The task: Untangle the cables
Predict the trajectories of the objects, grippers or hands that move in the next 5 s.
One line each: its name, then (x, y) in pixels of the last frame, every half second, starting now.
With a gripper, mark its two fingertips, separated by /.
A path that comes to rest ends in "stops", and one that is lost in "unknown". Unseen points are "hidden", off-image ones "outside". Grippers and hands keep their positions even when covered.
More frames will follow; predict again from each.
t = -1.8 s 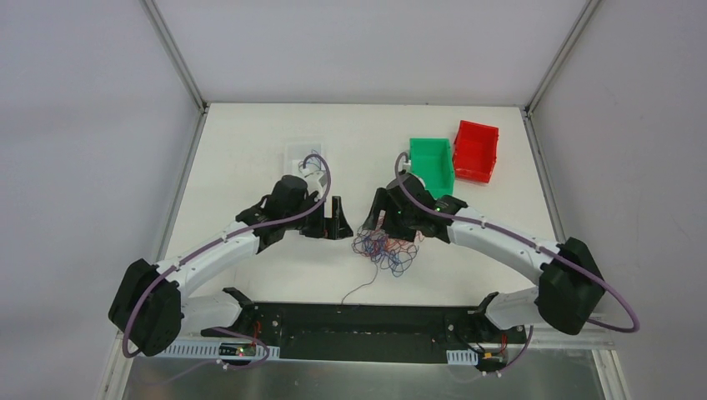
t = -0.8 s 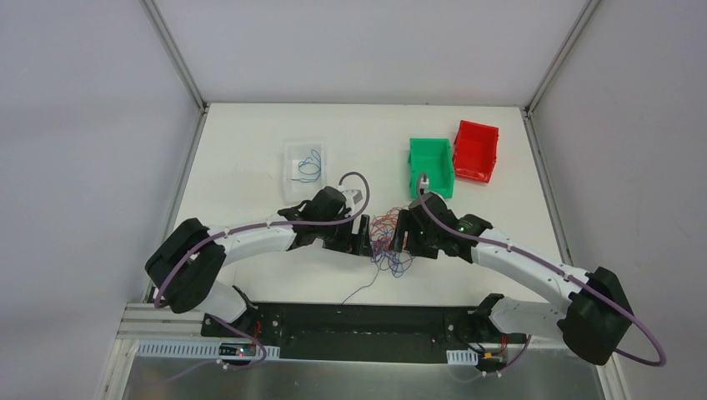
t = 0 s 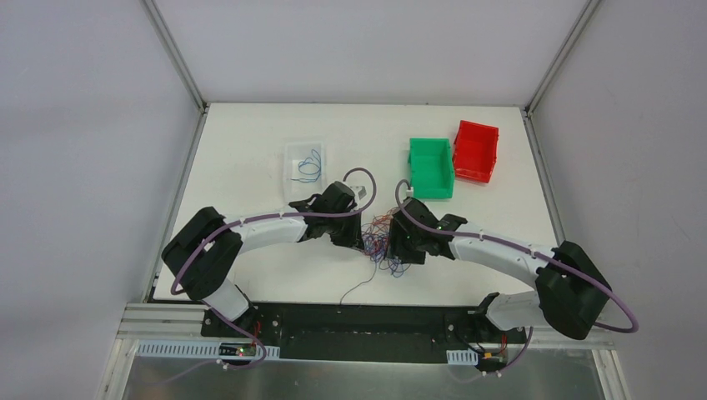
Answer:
black cable: (371, 259) (373, 256) (381, 250) (381, 250) (382, 250) (381, 249) (362, 225) (358, 219) (355, 218) (342, 208) (330, 202)
orange-red cable: (386, 230) (387, 224) (392, 214) (392, 215) (398, 217) (396, 217) (379, 221) (370, 220) (365, 222) (367, 222) (360, 223)
tangle of blue, purple and red cables: (384, 242) (384, 236) (389, 225) (389, 226) (394, 226) (392, 227) (374, 225) (362, 224) (358, 224) (362, 227) (356, 230)
robot's left gripper: (364, 247)/(364, 247) (372, 226)/(372, 226) (350, 233)/(373, 239) (354, 248)/(373, 255) (375, 239)/(386, 242) (381, 234)/(381, 234) (371, 201)/(371, 201) (374, 192)/(375, 192) (378, 197)/(378, 197) (355, 182)/(356, 182) (304, 166)/(304, 166)
robot's right gripper: (385, 257)/(401, 260) (389, 256)/(405, 261) (392, 249)/(410, 254) (393, 243)/(412, 250) (408, 233)/(426, 242) (404, 240)/(423, 249) (381, 228)/(402, 237) (372, 216)/(396, 218) (362, 215)/(381, 215) (387, 208)/(402, 216) (414, 211)/(431, 224)

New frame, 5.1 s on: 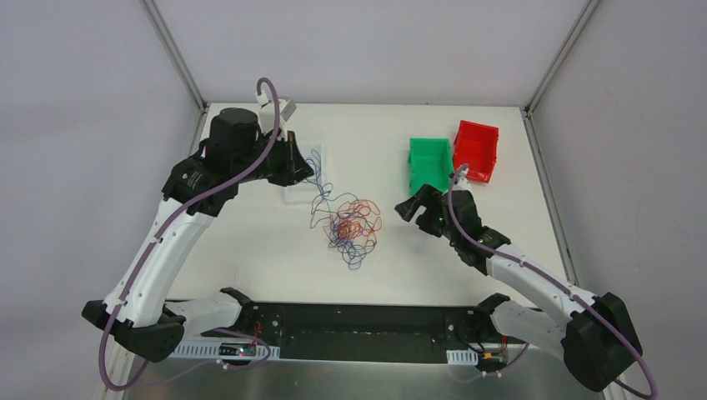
black cable: (327, 201) (323, 201) (319, 200) (301, 191) (285, 193) (283, 194) (279, 190) (278, 185) (293, 166) (352, 169) (423, 151)
robot's left gripper: (313, 170)/(313, 170) (320, 172)/(320, 173) (319, 166)/(319, 166) (291, 162)/(291, 162) (261, 158)/(262, 158) (267, 158)/(267, 158) (257, 155)/(257, 155) (254, 155)/(254, 155) (279, 175)/(279, 175) (337, 155)/(337, 155) (421, 122)/(421, 122)
robot's right gripper: (396, 207)/(416, 217) (335, 204)/(357, 198) (316, 207)/(329, 200) (361, 196)/(361, 196) (442, 207)/(445, 210) (364, 218)/(383, 217) (315, 217)/(329, 209) (316, 219)/(316, 219) (318, 125)/(318, 125) (394, 156)/(394, 156) (447, 142)/(447, 142)

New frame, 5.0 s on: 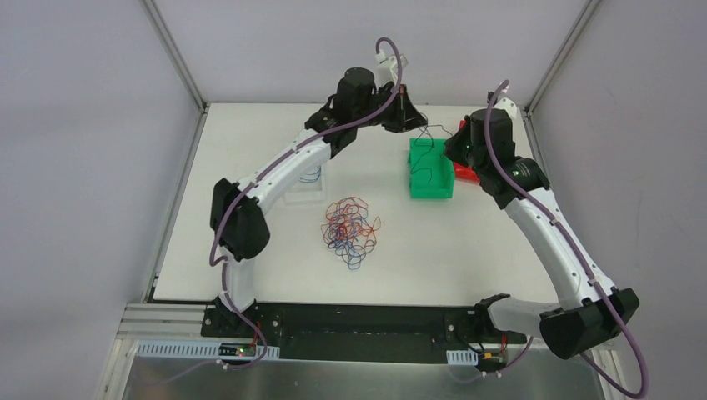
black cable: (429, 149) (427, 157) (425, 164) (422, 170) (427, 172) (427, 174) (428, 175) (429, 171) stops
robot's left gripper: (426, 120)/(426, 120) (434, 134)/(434, 134) (419, 145)/(430, 147) (405, 123)/(425, 129) (359, 151)/(382, 156) (330, 172)/(356, 177) (321, 178)/(347, 183) (319, 179)/(345, 184) (318, 195)/(344, 198) (317, 220)/(342, 224) (316, 233)/(343, 237)
robot's right gripper: (448, 142)/(448, 142) (450, 148)/(450, 148) (434, 166)/(434, 166) (433, 167)/(433, 167) (432, 154)/(443, 159) (431, 162)/(448, 172) (419, 177)/(430, 185) (426, 176)/(426, 176) (426, 166)/(426, 166) (421, 153)/(442, 165) (397, 217)/(424, 226)

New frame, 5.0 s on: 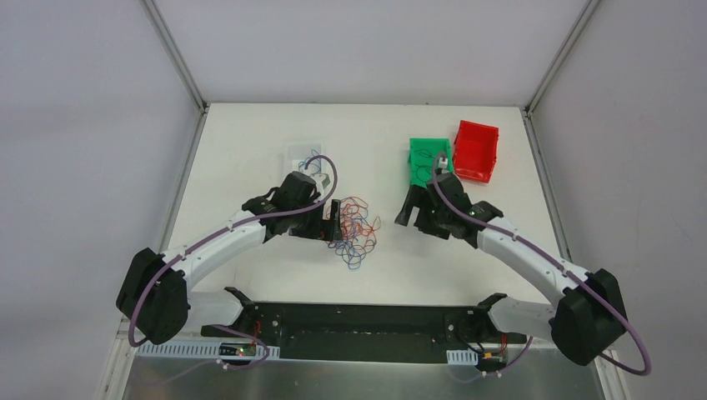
orange-red cable: (352, 224) (352, 224) (353, 224) (354, 222) (376, 214) (385, 212) (368, 229) (366, 231) (366, 232) (403, 210) (450, 216)
tangle of blue, purple and red cables: (350, 231) (350, 231) (350, 231) (348, 230) (331, 226) (321, 226) (320, 228) (320, 228) (319, 229) (339, 217) (319, 223)
robot's left gripper: (317, 233)/(343, 237) (323, 232)/(347, 234) (325, 232)/(340, 233) (325, 226)/(326, 226) (290, 210)/(291, 210) (279, 214)/(279, 214) (291, 215)/(292, 215) (292, 215)/(293, 215) (292, 215)/(292, 215) (281, 210)/(281, 210) (267, 206)/(267, 206)
robot's right gripper: (397, 220)/(424, 229) (377, 232)/(401, 241) (363, 223)/(371, 226) (385, 217)/(385, 217) (466, 195)/(466, 195) (490, 207)/(490, 207) (427, 206)/(448, 219) (353, 218)/(373, 217) (348, 221)/(348, 221) (441, 203)/(441, 203) (496, 212)/(496, 212)

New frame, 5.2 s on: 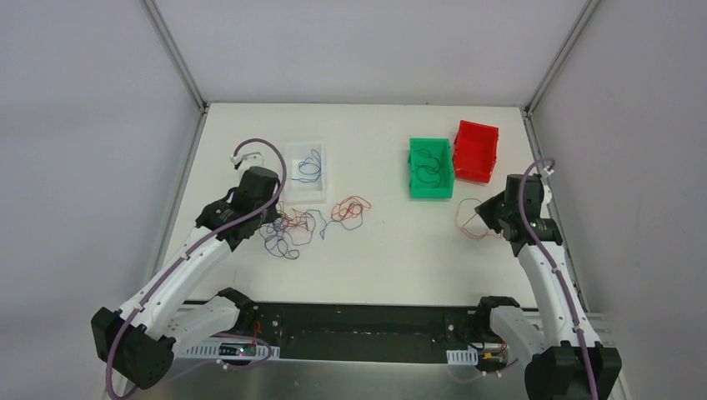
orange-red cable: (473, 219) (452, 191) (470, 140) (478, 133) (479, 147) (487, 134) (492, 123) (494, 107) (498, 93) (502, 82) (503, 69)
robot's left gripper: (268, 208)/(268, 208) (291, 209)/(291, 209) stops
robot's right gripper: (478, 208)/(478, 208) (477, 151)/(477, 151) (495, 104)/(495, 104) (500, 109)/(500, 109) (509, 143)/(509, 143) (526, 117)/(526, 117) (528, 110)/(528, 110) (520, 74)/(520, 74) (524, 54)/(524, 54) (528, 40)/(528, 40) (548, 13)/(548, 13)

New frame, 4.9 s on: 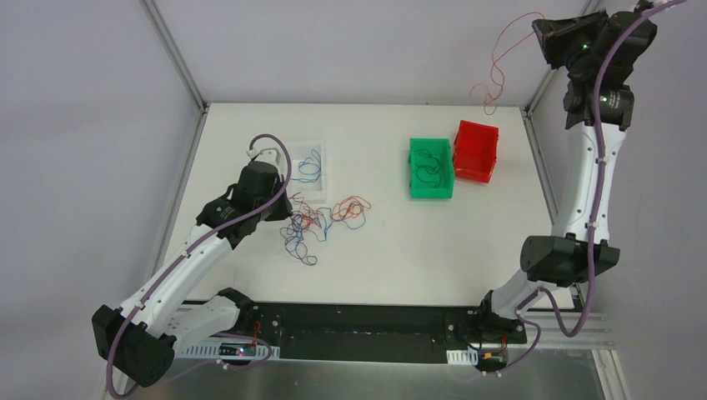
orange-red cable: (503, 66) (507, 83) (494, 108) (483, 131) (478, 144) (477, 149) stops
robot's right gripper: (538, 23)/(538, 23) (543, 31)/(543, 31) (522, 72)/(522, 72) (507, 111)/(507, 111) (506, 113)/(506, 113) (485, 150)/(485, 150) (477, 137)/(489, 149) (407, 162)/(425, 171) (372, 210)/(389, 214) (380, 214)/(394, 224) (360, 221)/(371, 232)

